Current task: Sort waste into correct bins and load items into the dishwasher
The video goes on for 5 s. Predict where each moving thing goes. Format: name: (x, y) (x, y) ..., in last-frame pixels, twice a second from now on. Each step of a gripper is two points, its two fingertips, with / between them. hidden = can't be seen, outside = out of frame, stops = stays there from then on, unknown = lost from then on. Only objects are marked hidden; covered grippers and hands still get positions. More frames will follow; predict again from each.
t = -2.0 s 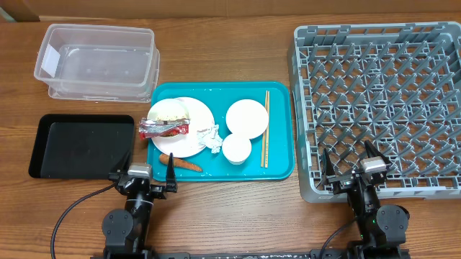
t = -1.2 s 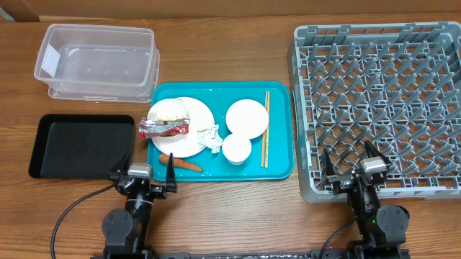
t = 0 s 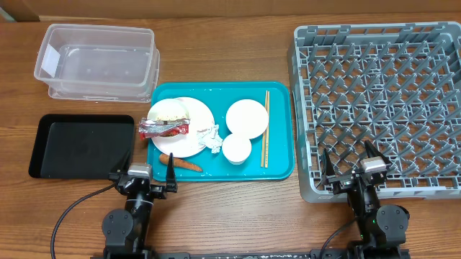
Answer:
robot's left gripper: (132, 150)/(171, 154) (132, 150)/(171, 154) (133, 154)/(171, 158) (127, 153)/(167, 157) (124, 156)/(165, 158) (130, 159)/(171, 160) (135, 134)/(172, 123) (152, 142)/(174, 119) (156, 133)/(169, 117) (155, 131)/(163, 121) (158, 126)/(158, 126)
robot's right gripper: (325, 149)/(365, 141) (325, 149)/(365, 141) (325, 150)/(363, 144) (332, 149)/(373, 143) (332, 140)/(372, 138) (325, 145)/(363, 143) stops

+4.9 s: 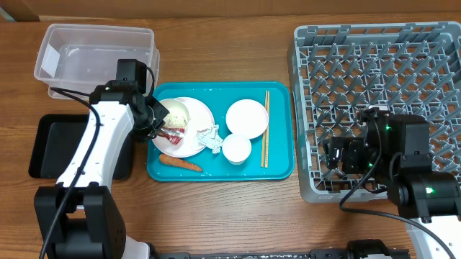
red and silver foil wrapper: (164, 132) (154, 88) hidden (135, 66) (126, 65) (126, 65) (126, 65) (126, 65) hidden hidden hidden
robot's left gripper: (158, 127)/(158, 127) (145, 81)/(145, 81) (119, 47)/(119, 47) (120, 65)/(141, 55) (179, 116)/(206, 112) (193, 136)/(217, 134) (203, 140)/(212, 139) (205, 143)/(205, 143) (172, 75)/(172, 75) (116, 47)/(124, 44) (145, 79)/(158, 72)

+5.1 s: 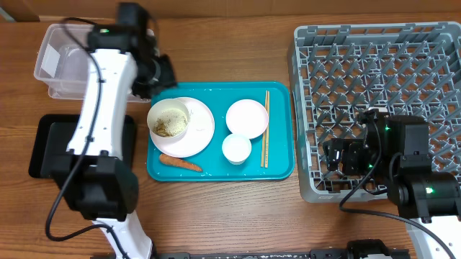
robot's left gripper: (160, 92)/(176, 86) (200, 118)/(216, 110) (198, 127)/(213, 116) (193, 124)/(209, 114) (193, 124)/(208, 114) (192, 124)/(207, 113) (191, 128)/(207, 118) (193, 132)/(206, 123) (200, 128)/(200, 128) (199, 127)/(199, 127) (182, 75)/(183, 75)

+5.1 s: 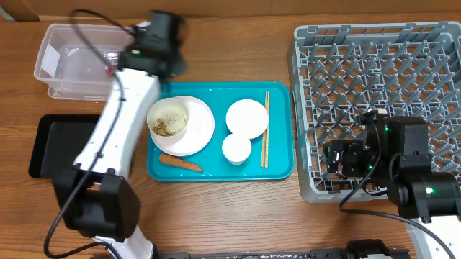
white bowl: (168, 119) (168, 119) (168, 119) (168, 119) (169, 124) (163, 128) (144, 118) (123, 126) (116, 138) (110, 136) (108, 129)
rice and nut food scraps: (168, 125) (168, 125) (168, 125) (168, 125) hidden (163, 136) (144, 124) (120, 130) (110, 148) (104, 155) (105, 156)
robot's left gripper: (165, 68)/(165, 68) (103, 54)/(114, 46) (163, 99)/(175, 93) (180, 123)/(197, 120) (182, 132)/(195, 130) (188, 133)/(188, 133) (163, 111)/(163, 111) (136, 109)/(136, 109) (120, 125)/(120, 125) (105, 124)/(105, 124) (103, 116)/(103, 116)

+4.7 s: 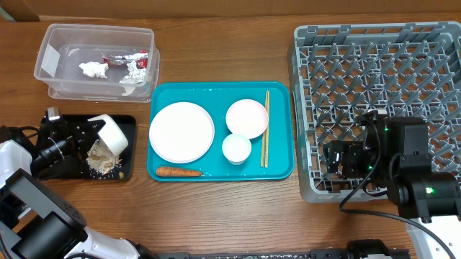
white bowl: (109, 134) (108, 125) (105, 120) (103, 121) (128, 118) (174, 109) (180, 117) (177, 130) stops
rice and nut food scraps: (103, 157) (107, 156) (109, 155) (109, 155) (109, 155) (109, 153) (109, 148) stops
robot's left gripper: (105, 121)/(105, 121) (100, 112)/(100, 112) (94, 109)/(94, 109) (92, 110)/(92, 110) (127, 104)/(126, 104) (188, 105)/(188, 105) (203, 117)/(203, 117) (196, 133)/(197, 133) (193, 136)/(204, 137) (211, 122)/(223, 122) (221, 148)/(235, 149)

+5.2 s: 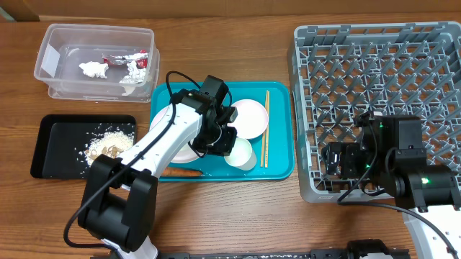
white cup: (241, 154) (244, 106) (267, 87) (277, 93) (281, 96) (281, 96) (282, 96) (282, 96) (282, 96) (301, 97) (321, 98)
robot's left gripper: (228, 153)/(228, 153) (232, 105)/(232, 105) (256, 92)/(256, 92) (259, 95)/(259, 95) (269, 101)/(269, 101) (269, 101)/(269, 101) (269, 101)/(269, 101) (269, 101)/(269, 101) (269, 101)/(269, 101) (266, 101)/(270, 97) (216, 130)/(228, 125)
robot's right gripper: (324, 154)/(361, 153) (335, 114)/(375, 116) (282, 122)/(291, 92) (286, 123)/(291, 90) (281, 113)/(293, 84) (282, 122)/(288, 90) (281, 119)/(286, 93) (282, 116)/(286, 90) (282, 113)/(286, 91) (281, 113)/(287, 97) (310, 111)/(328, 107)

